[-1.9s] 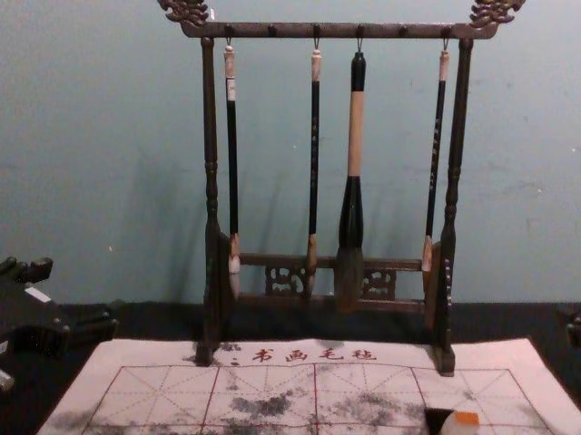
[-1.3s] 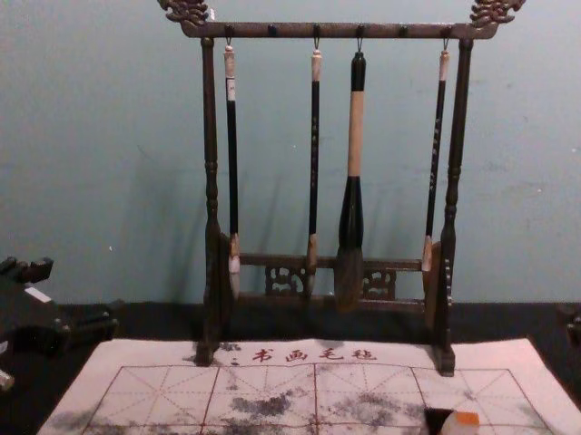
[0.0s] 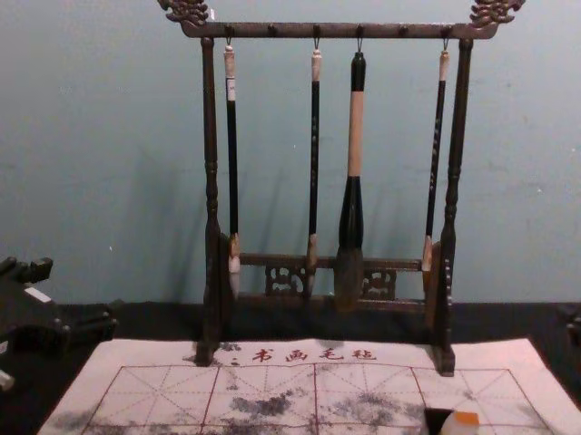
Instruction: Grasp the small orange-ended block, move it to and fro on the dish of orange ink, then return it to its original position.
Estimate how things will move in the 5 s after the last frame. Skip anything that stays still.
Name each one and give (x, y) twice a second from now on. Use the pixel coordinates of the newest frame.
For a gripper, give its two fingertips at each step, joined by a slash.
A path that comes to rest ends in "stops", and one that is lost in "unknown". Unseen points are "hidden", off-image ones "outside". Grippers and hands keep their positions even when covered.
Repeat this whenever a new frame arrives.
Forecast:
robot's right gripper: (564, 309)/outside (553, 313)/outside (532, 339)/outside outside/(516, 352) outside/(481, 374) outside/(465, 361) outside/(458, 380) outside/(449, 363) outside/(450, 376) outside/(453, 381) outside/(451, 386)

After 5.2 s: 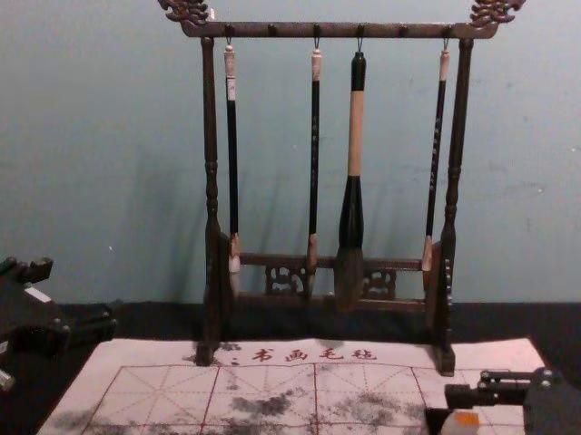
small orange-ended block: (459, 425) (462, 428) (461, 426) (460, 407) (436, 384) (411, 360) (380, 367) (344, 410) (330, 417) (324, 419) (331, 421)
robot's right gripper: outside/(449, 392) (450, 432)/(452, 412) (452, 428)/(453, 414) (460, 390)/(461, 377) (461, 337)/(463, 324) (437, 293)/(438, 282) (377, 349)/(377, 337) (337, 394)/(337, 382) (323, 401)/(322, 389) (314, 411)/(313, 399) (321, 420)/(320, 407)

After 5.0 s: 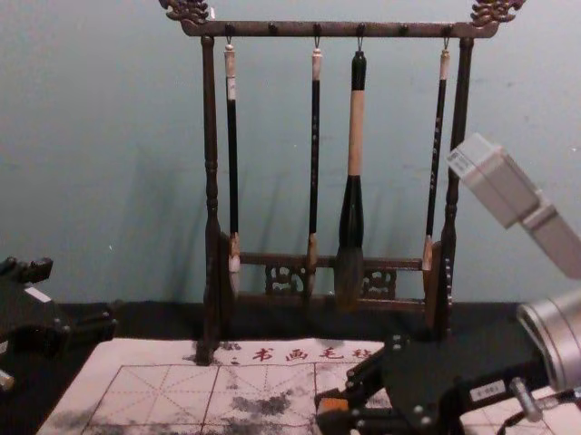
small orange-ended block: (331, 421) (341, 423) (353, 426) (348, 430) (323, 433) (310, 429) (308, 423) (323, 420) (338, 423) (340, 430) (326, 433)
robot's right gripper: (321, 420)/(320, 407) (331, 426)/(329, 413) (345, 432)/(343, 418) outside/(335, 431) outside outside/(294, 431) (297, 429)/(296, 416) (312, 420)/(311, 407) (327, 424)/(326, 411) outside/(330, 430) outside

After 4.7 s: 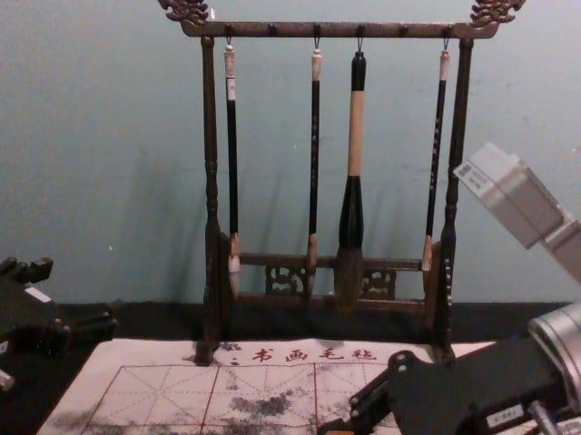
small orange-ended block: (339, 433) (317, 433) (320, 429) (323, 424) (329, 420) (343, 420) (348, 424) (350, 428) hidden hidden (306, 433)
robot's right gripper: outside outside outside/(290, 426) (298, 428)/(296, 414) (318, 421)/(316, 407) (332, 422)/(330, 408) (340, 428)/(338, 414) outside/(334, 426) outside outside outside

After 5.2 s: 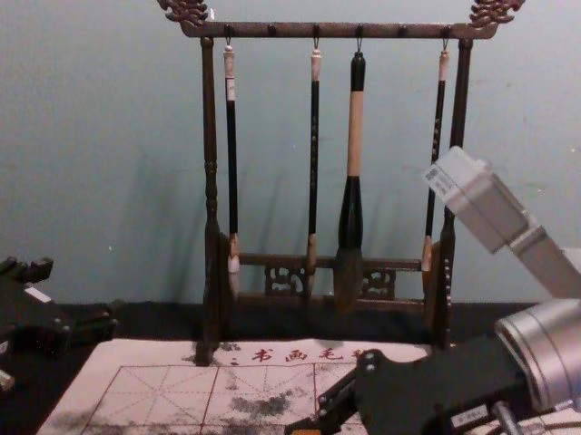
small orange-ended block: (306, 433) (295, 430) (305, 424) (318, 422) (328, 422) (328, 407) (354, 383) (416, 371) (463, 380) (464, 387) (456, 393)
robot's right gripper: outside outside/(282, 431) (294, 430)/(292, 416) (307, 426)/(305, 412) (316, 426)/(314, 412) (316, 399)/(314, 385) (340, 358)/(339, 344) (413, 348)/(412, 334) (459, 357)/(458, 344) (457, 362)/(457, 350) (449, 371)/(449, 359)

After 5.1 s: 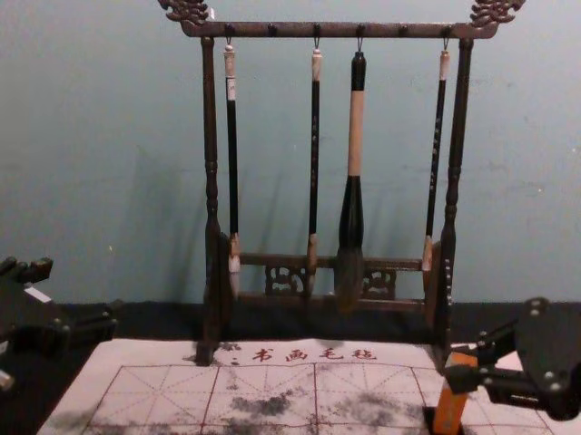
small orange-ended block: (455, 394) (451, 402) (448, 404) (448, 407) (446, 415) (445, 426) stops
robot's right gripper: (449, 372)/(448, 360) (444, 388)/(444, 376) (440, 385)/(440, 373) (439, 389)/(439, 378) (438, 391)/(439, 376) (433, 409)/(436, 362) (428, 362)/(442, 297) (485, 311)/(536, 272) (506, 356)/(567, 327) stops

